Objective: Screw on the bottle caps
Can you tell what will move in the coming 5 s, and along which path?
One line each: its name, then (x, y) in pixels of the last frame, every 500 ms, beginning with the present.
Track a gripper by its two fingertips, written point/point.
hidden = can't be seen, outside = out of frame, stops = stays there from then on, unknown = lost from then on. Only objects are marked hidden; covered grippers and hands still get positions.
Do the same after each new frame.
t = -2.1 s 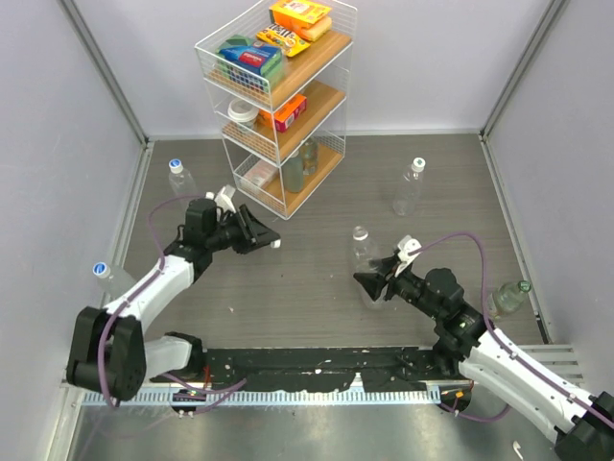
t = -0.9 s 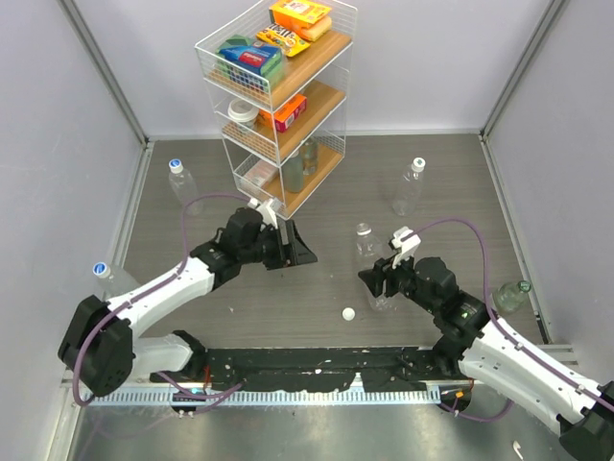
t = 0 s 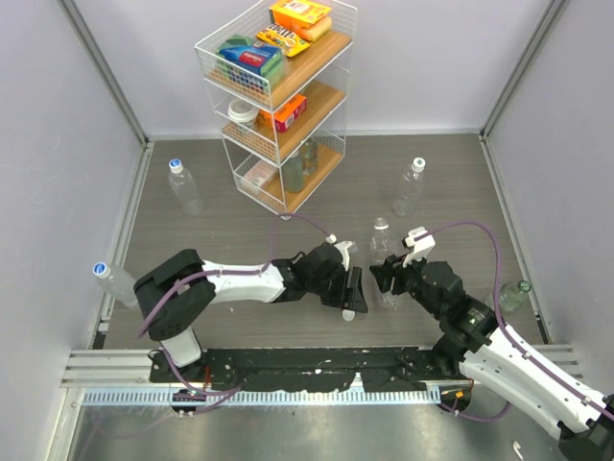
white bottle cap with blue top: (348, 313) (346, 314) (332, 312) (332, 312) hidden hidden hidden hidden hidden (296, 308) (292, 310)
clear plastic bottle: (386, 264) (386, 264) (385, 266) (373, 275) (373, 273) (374, 270) stops
robot's left gripper: (351, 306)/(367, 309) (345, 310)/(360, 313) (329, 308)/(344, 309) (315, 303)/(331, 303) (311, 295)/(340, 303) (303, 295)/(334, 310) (305, 295)/(336, 310) (298, 290)/(329, 302) (266, 284)/(298, 290) (266, 282)/(299, 288) (283, 294)/(311, 305)
robot's right gripper: (373, 267)/(388, 261) (373, 267)/(389, 261) (372, 269)/(388, 262) (361, 280)/(375, 273) (360, 276)/(375, 269) (361, 274)/(375, 267) (365, 275)/(380, 268) stops

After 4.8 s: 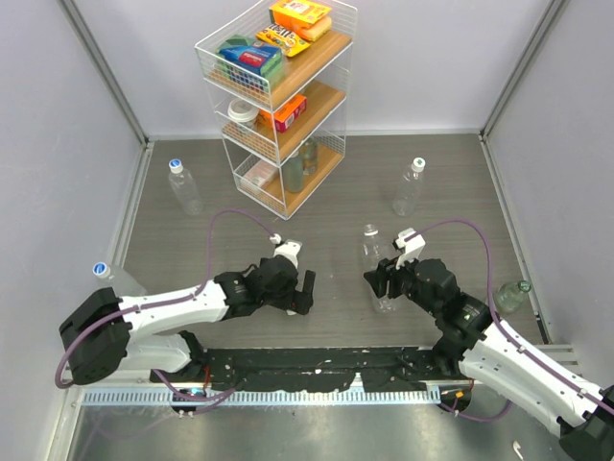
robot's left gripper: (281, 290)/(311, 300) (284, 303)/(308, 313) (279, 313)/(297, 321) (291, 301)/(301, 305) (293, 305)/(304, 309) (292, 305)/(307, 311) (293, 308)/(300, 311) (262, 292)/(268, 293) (279, 294)/(294, 296) (300, 305)/(304, 307) (322, 304)/(322, 304)

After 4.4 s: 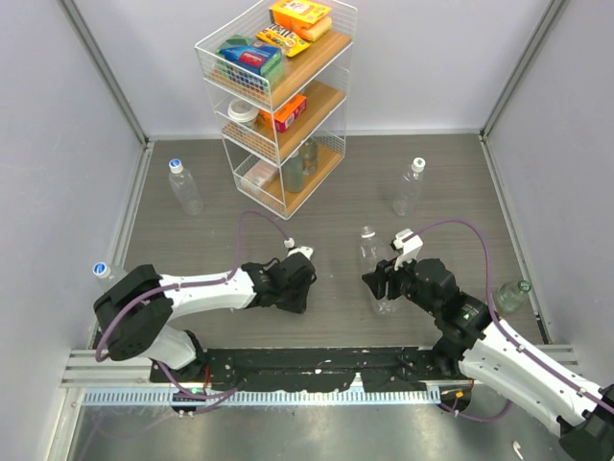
white bottle cap with blue top: hidden hidden hidden (326, 304) (319, 300) (314, 297) (317, 297) stops
robot's left gripper: (298, 305)/(305, 307) (315, 304)/(315, 304) (337, 303)/(338, 303) (326, 298)/(327, 298) (316, 296)/(318, 295) (309, 285)/(315, 285) (299, 298)/(306, 297) (306, 294)/(312, 293) (305, 294)/(310, 294) (299, 289)/(304, 289) (297, 287)/(304, 287)

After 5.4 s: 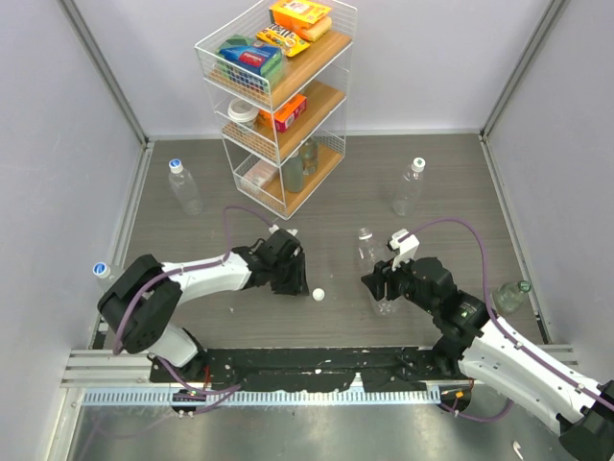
clear plastic bottle: (375, 273) (375, 273) (375, 273) (375, 272) (376, 271) (376, 267) (365, 257) (354, 254) (357, 250) (362, 244) (366, 241)
robot's left gripper: (297, 292)/(308, 292) (304, 290)/(316, 289) (305, 289)/(315, 289) (305, 288)/(311, 289) (307, 288)/(307, 288) (307, 288)/(308, 288) (307, 289)/(309, 289) (306, 288)/(311, 288) (301, 288)/(304, 288) (269, 292)/(279, 291) (283, 290)/(313, 293)
robot's right gripper: (364, 278)/(378, 269) (364, 278)/(378, 269) (364, 277)/(379, 269) (365, 277)/(379, 268) (365, 276)/(380, 268) (365, 271)/(379, 262) (352, 263)/(366, 252) (344, 263)/(357, 251) (347, 257)/(361, 246) (349, 247)/(364, 236) (352, 243)/(368, 232)

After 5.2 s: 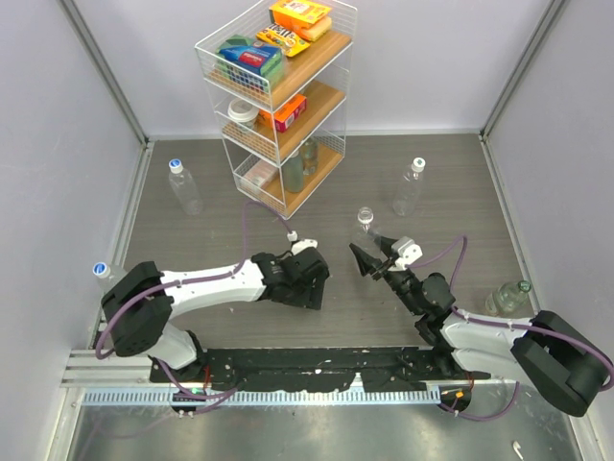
clear plastic bottle: (366, 240) (366, 240) (366, 242) (369, 240) (373, 239) (375, 239) (377, 239) (377, 240) (379, 248) (384, 253) (390, 257)
robot's left gripper: (290, 298)/(317, 303) (296, 302)/(316, 305) (304, 295)/(315, 297) (306, 294)/(311, 295) (327, 296)/(332, 296) (327, 300)/(334, 300) (322, 298)/(330, 298) (310, 295)/(322, 294) (277, 266)/(308, 269) (290, 270)/(316, 276) (309, 278)/(333, 284)
robot's right gripper: (353, 243)/(368, 232) (353, 243)/(369, 232) (352, 244)/(368, 234) (351, 248)/(366, 237) (359, 242)/(375, 232) (360, 243)/(376, 233) (361, 243)/(377, 233) (361, 243)/(378, 233) (363, 251)/(378, 239) (360, 260)/(373, 251) (381, 251)/(396, 248)

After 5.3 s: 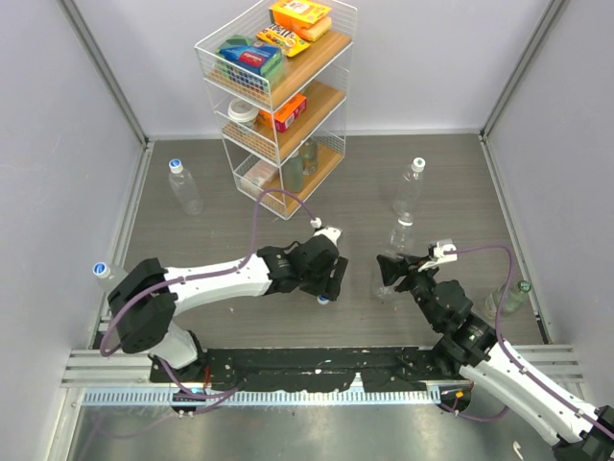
white bottle cap with blue top: (323, 298) hidden hidden (323, 298) (323, 298) (323, 298) hidden (299, 253) (303, 252) (306, 254) (306, 259)
clear plastic bottle: (393, 260) (394, 260) (394, 260) (394, 260) (394, 260) (394, 260) (385, 263) (355, 266) (344, 272) stops
robot's left gripper: (314, 282)/(338, 291) (310, 290)/(329, 298) (312, 292)/(329, 298) (316, 292)/(331, 298) (320, 293)/(331, 298) (319, 295)/(329, 299) (320, 289)/(329, 292) (295, 247)/(304, 248) (301, 248)/(309, 247) (301, 252)/(308, 251) (302, 255)/(309, 254)
robot's right gripper: (380, 257)/(395, 254) (381, 256)/(396, 254) (381, 256)/(396, 254) (381, 256)/(396, 254) (381, 256)/(396, 254) (380, 257)/(396, 254) (373, 260)/(388, 256) (344, 276)/(354, 261) (334, 282)/(339, 262) stops

